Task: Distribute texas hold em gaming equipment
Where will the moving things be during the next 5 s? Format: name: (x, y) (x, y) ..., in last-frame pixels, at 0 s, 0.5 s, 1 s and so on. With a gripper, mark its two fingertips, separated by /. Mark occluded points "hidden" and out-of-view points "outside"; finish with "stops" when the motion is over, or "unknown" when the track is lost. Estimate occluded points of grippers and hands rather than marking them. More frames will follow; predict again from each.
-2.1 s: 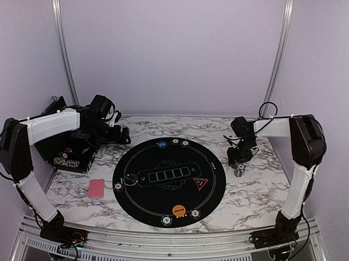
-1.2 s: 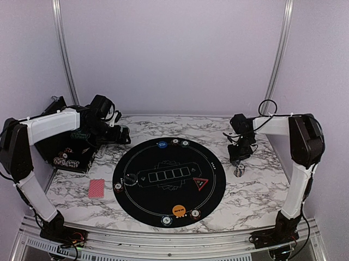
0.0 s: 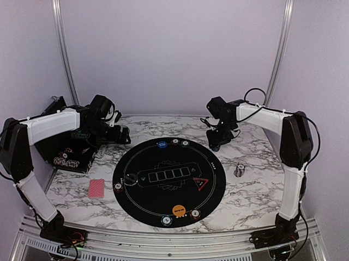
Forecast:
green poker chip stack: (216, 148) (181, 162) (166, 177) (162, 184) stops
robot's left gripper: (111, 142)/(130, 142) (110, 142)/(128, 141) (109, 141)/(127, 140) (109, 141)/(127, 140) (109, 141)/(127, 140) (112, 143)/(130, 141) (125, 153)/(144, 158) (146, 171)/(164, 181) (155, 178)/(171, 190) (155, 183)/(168, 194) (156, 182)/(167, 192)
robot's right gripper: (210, 147)/(217, 145) (175, 162)/(182, 159) (155, 178)/(162, 174) (156, 185)/(163, 180) (156, 189)/(166, 181) (152, 182)/(168, 172) (183, 142)/(201, 137) (209, 121)/(226, 122) (214, 118)/(232, 120) stops

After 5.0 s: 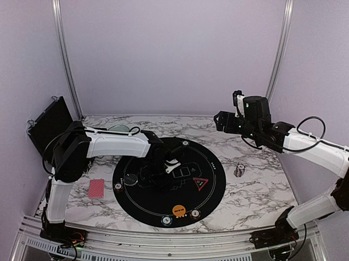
green poker chip stack: (162, 185) (162, 184) (162, 184) (158, 181) (147, 175) (133, 167) (121, 166) (117, 170) (116, 173) stops
robot's left gripper: (156, 182)/(166, 192) (158, 184)/(164, 190) (157, 183)/(164, 189) (153, 180)/(160, 186) (146, 174)/(153, 178) (134, 167)/(141, 172) (120, 167)/(128, 170) (113, 171)/(120, 174) (112, 173)/(120, 176) stops
robot's right gripper: (215, 118)/(232, 120) (215, 119)/(232, 122) (215, 121)/(232, 123) (214, 121)/(231, 124) (214, 123)/(231, 125) (212, 124)/(229, 127) (211, 126)/(227, 129) stops

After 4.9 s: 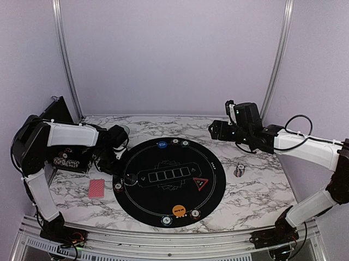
white and blue poker chip stack: (240, 167) (240, 167) (240, 167) (240, 167) (240, 167) (240, 167) (240, 167) (240, 167) (240, 167) (240, 166) (233, 161)
robot's left gripper: (111, 173)/(121, 177) (113, 168)/(123, 171) (118, 154)/(130, 157) (122, 141)/(140, 144) (118, 135)/(137, 138) stops
robot's right gripper: (209, 128)/(226, 130) (209, 128)/(226, 130) (210, 130)/(227, 132) (217, 144)/(235, 144) (231, 160)/(249, 160) (234, 166)/(250, 166) (235, 170)/(248, 170) (236, 170)/(246, 169) (236, 168)/(244, 168) (236, 167)/(244, 167) (235, 161)/(243, 161)

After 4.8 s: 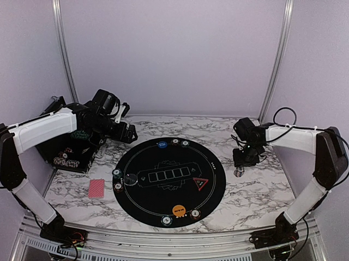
white and blue poker chip stack: (240, 164) (225, 157) (210, 149) (201, 145) hidden hidden hidden hidden hidden (193, 147) (193, 147)
robot's right gripper: (236, 165)/(244, 165) (230, 153)/(238, 153) (207, 145)/(214, 144) (196, 147)/(202, 145) (191, 151)/(197, 148) (190, 150)/(195, 146) (189, 150)/(197, 145) (188, 151)/(199, 145) (194, 152)/(207, 147) (215, 157)/(229, 154) (232, 165)/(246, 163)

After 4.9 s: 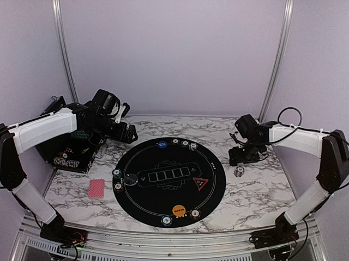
robot's right gripper: (231, 163)/(245, 161) (235, 169)/(248, 167) (235, 171)/(246, 170) (235, 172)/(244, 171) (236, 172)/(244, 171) (236, 172)/(244, 171) (236, 171)/(244, 170) (236, 169)/(244, 168) (230, 170)/(238, 168) (219, 178)/(228, 176) (205, 195)/(214, 194)

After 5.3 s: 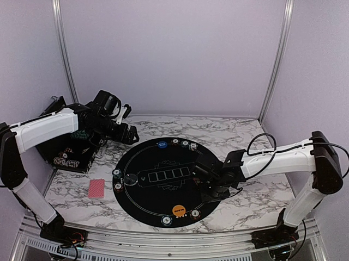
robot's right gripper: (202, 199)/(211, 198) (199, 203)/(209, 202) (200, 206)/(209, 205) (198, 206)/(210, 205) (198, 204)/(210, 203) (201, 200)/(213, 198) (207, 188)/(220, 186) (231, 168)/(244, 169) (236, 166)/(251, 167) (233, 171)/(247, 170) (233, 173)/(244, 172)

